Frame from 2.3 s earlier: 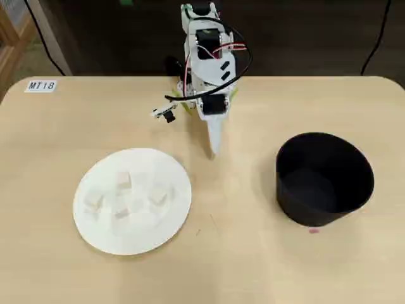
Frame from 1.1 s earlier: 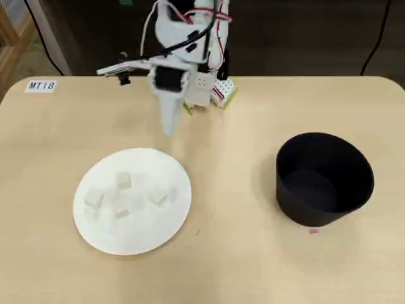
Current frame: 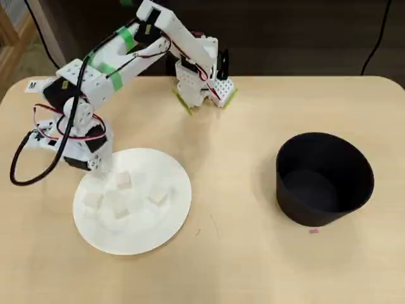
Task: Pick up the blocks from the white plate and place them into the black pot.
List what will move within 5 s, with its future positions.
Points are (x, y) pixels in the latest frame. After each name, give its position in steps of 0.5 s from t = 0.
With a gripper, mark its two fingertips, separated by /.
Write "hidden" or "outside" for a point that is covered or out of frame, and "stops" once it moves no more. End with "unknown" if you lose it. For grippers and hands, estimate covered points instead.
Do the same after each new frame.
white block: (94, 199) (94, 199) (94, 199) (94, 199) (96, 210) (98, 203) (304, 133) (323, 160) (320, 207) (317, 195) (316, 193)
gripper: (108, 172)/(106, 175) (98, 175)/(76, 210) (98, 187)/(78, 221) (98, 198)/(81, 228) (99, 204)/(94, 213) (98, 202)/(91, 210) (306, 131)/(315, 131) (319, 162)/(328, 164) (312, 168)/(346, 179) (213, 168)/(213, 168) (137, 160)/(137, 160)

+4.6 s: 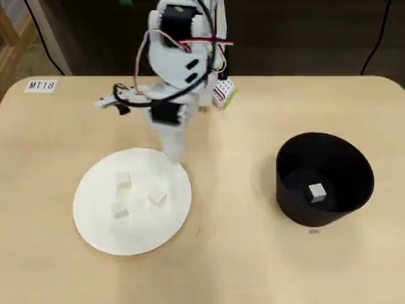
white block: (316, 193) (316, 193) (316, 193) (316, 193) (316, 193) (316, 193) (316, 193) (316, 193) (315, 190) (310, 186) (305, 179)
white block: (123, 181) (123, 181) (123, 181) (117, 182) (109, 183) (101, 184) (232, 159) (313, 155) (325, 186) (320, 201) (311, 200)
gripper: (182, 164)/(182, 164) (135, 165)/(135, 165) (134, 161)/(113, 165) (137, 166)/(110, 175) (128, 181)/(114, 185) (115, 188)/(105, 192) (220, 168)/(223, 170) (324, 155)/(334, 154) (332, 161)/(348, 159) (300, 163)/(303, 163) (172, 175)/(172, 175)

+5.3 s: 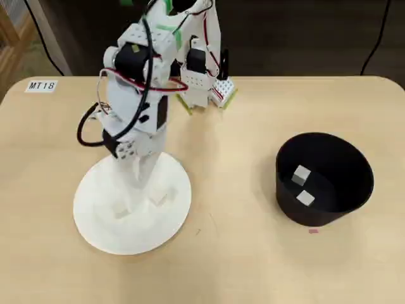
white block: (120, 209) (120, 209) (120, 209) (120, 209) (120, 207) (229, 176) (356, 117) (360, 125) (334, 152) (321, 190) (331, 202)
gripper: (139, 187)/(139, 187) (130, 180)/(130, 180) (130, 186)/(102, 202) (134, 193)/(110, 209) (131, 198)/(122, 205) (165, 189)/(165, 192) (390, 102)/outside (328, 141)/(340, 144) (315, 156)/(327, 161) (322, 154)/(361, 165) (228, 114)/(228, 114)

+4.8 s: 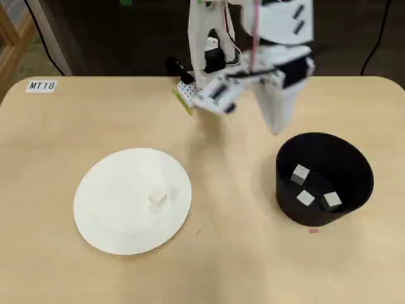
white block: (158, 196) (158, 196) (158, 196) (158, 196) (158, 196) (158, 196) (158, 196) (158, 196) (201, 190) (302, 150) (324, 161)
gripper: (275, 132)/(275, 133) (202, 139)/(202, 139) (181, 151)/(181, 151) (170, 179)/(170, 179) (171, 181)/(155, 201) (169, 179)/(148, 204) (167, 187)/(148, 208) (161, 196)/(154, 202) (182, 212)/(182, 218) (310, 143)/(319, 141) (329, 156)/(339, 154)

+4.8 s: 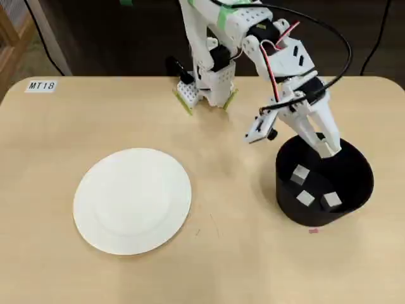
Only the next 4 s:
white block: (326, 149) (320, 178) (315, 202) stops
gripper: (329, 152)/(338, 150) (321, 159)/(359, 152) (256, 157)/(256, 157) (213, 149)/(213, 149) (208, 145)/(208, 145) (210, 150)/(210, 150) stops

